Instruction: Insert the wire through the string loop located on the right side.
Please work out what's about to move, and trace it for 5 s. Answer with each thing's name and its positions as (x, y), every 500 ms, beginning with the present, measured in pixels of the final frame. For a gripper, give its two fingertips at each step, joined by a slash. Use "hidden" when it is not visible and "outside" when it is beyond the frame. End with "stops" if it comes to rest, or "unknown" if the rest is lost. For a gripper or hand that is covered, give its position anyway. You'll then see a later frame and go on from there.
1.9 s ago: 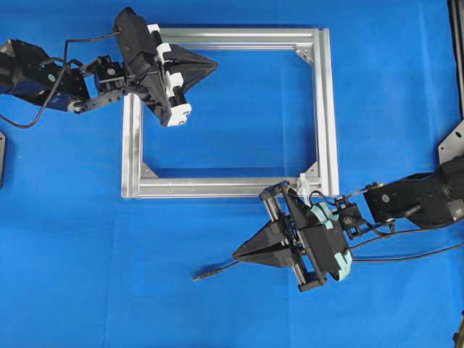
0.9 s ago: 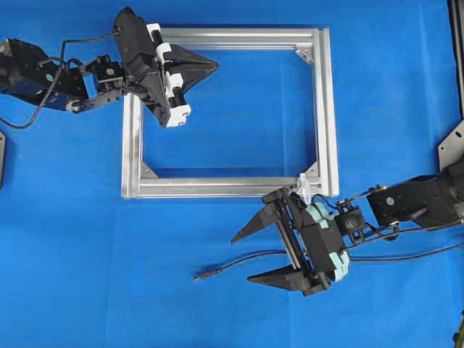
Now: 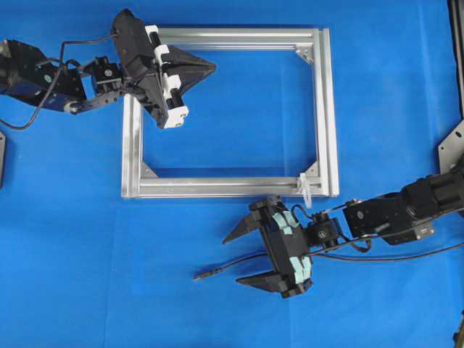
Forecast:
black wire with plug: (328, 258) (327, 256) (326, 256) (325, 256) (325, 256) (325, 256) (325, 256) (326, 255) (337, 248) (362, 229) (384, 213)
robot's right gripper: (236, 285)/(224, 244) (229, 273)/(224, 257) (227, 266)/(226, 265) (225, 266)/(225, 265) (226, 266)/(226, 265) (227, 266)/(226, 265) (227, 266)/(226, 265) (227, 266)/(226, 265) (244, 260)/(243, 259) (302, 236)/(302, 235) (353, 217)/(353, 216)

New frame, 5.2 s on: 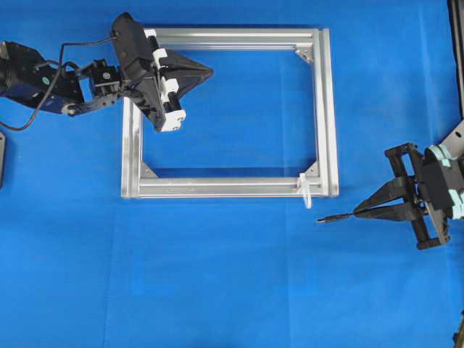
black wire with plug: (391, 209) (389, 196) (389, 192) (388, 187) (388, 184) (388, 184) (388, 184) (387, 184) (379, 190) (371, 194) (370, 194)
robot's left gripper: (210, 72)/(211, 75) (209, 72)/(210, 75) (209, 72)/(211, 75) (209, 72)/(210, 75) (209, 72)/(210, 75) (210, 72)/(211, 75) (210, 72)/(211, 75) (209, 72)/(211, 75) (209, 72)/(210, 75) (210, 73)/(211, 76) (215, 94)/(216, 97)
robot's right gripper: (359, 215)/(359, 214) (356, 199)/(356, 197) (354, 187)/(354, 186) (354, 186)/(354, 185) (354, 186)/(354, 185) (354, 186)/(354, 185) (354, 186)/(354, 185) (353, 186)/(353, 185) (332, 188)/(332, 187) (313, 191)/(313, 190) (313, 191)/(312, 190)

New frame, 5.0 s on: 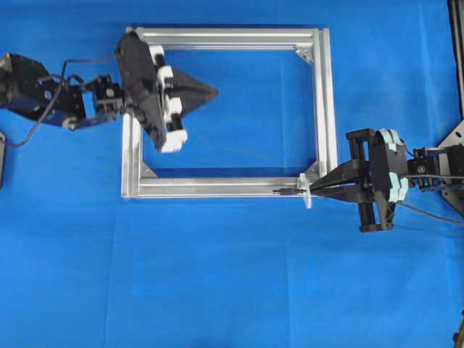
robot's left gripper: (215, 95)/(216, 98) (216, 173)/(216, 176) (219, 190)/(219, 194) (267, 189)/(267, 192) (285, 187)/(286, 195) (287, 170)/(289, 219) (287, 175)/(290, 221) (288, 175)/(290, 221) (288, 175)/(290, 220) (290, 190)/(290, 197) (289, 190)/(290, 197)

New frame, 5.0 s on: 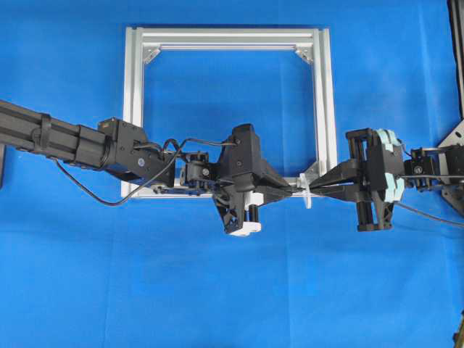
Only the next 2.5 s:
black wire with plug: (370, 194) (370, 193) (358, 195) (323, 201) (293, 199) (283, 196)
robot's left gripper: (289, 190)/(290, 197) (290, 190)/(290, 197) (277, 190)/(277, 197) (197, 182)/(197, 189) (131, 181)/(130, 188) (116, 181)/(116, 188)
robot's right gripper: (313, 193)/(313, 190) (317, 216)/(314, 170) stops

